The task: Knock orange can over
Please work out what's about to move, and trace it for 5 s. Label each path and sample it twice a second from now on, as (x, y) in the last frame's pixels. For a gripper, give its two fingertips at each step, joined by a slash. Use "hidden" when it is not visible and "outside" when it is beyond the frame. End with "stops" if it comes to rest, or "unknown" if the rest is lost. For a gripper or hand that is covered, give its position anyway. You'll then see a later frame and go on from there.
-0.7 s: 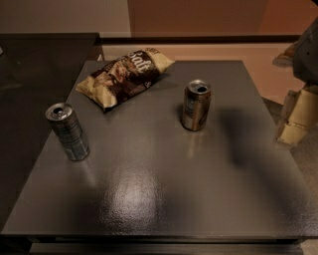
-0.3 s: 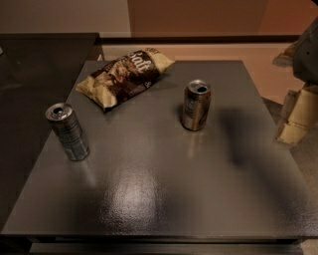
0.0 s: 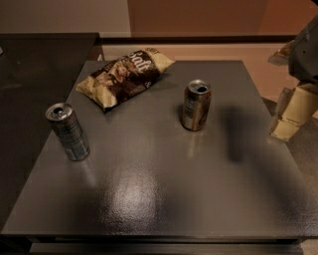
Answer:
orange can: (196, 106) (196, 106) (196, 106) (196, 106) (196, 106) (196, 106) (196, 106) (196, 106) (195, 106) (198, 103) (205, 101)
robot gripper: (274, 140)/(270, 60) (258, 133)/(259, 60) (245, 128)/(248, 61) (234, 126)/(238, 64) (224, 124)/(228, 67) (214, 124)/(218, 70) (204, 126)/(208, 74) (195, 120)/(202, 79) (185, 115)/(196, 85) (187, 108)/(198, 81) (192, 107)/(201, 80)

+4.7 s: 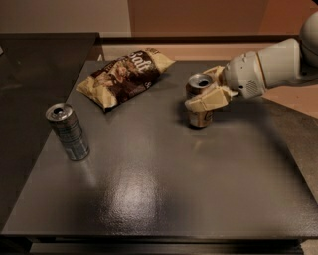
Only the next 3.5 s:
orange can: (200, 101) (207, 102) (215, 103) (221, 107) (221, 116) (217, 124) (206, 129) (196, 133)
robot gripper: (188, 105)/(199, 78) (194, 109)/(202, 81) (200, 112)/(206, 84) (206, 120)/(209, 90) (206, 130)/(208, 100) (204, 140)/(204, 108) (206, 154)/(204, 107) (209, 166)/(206, 104)

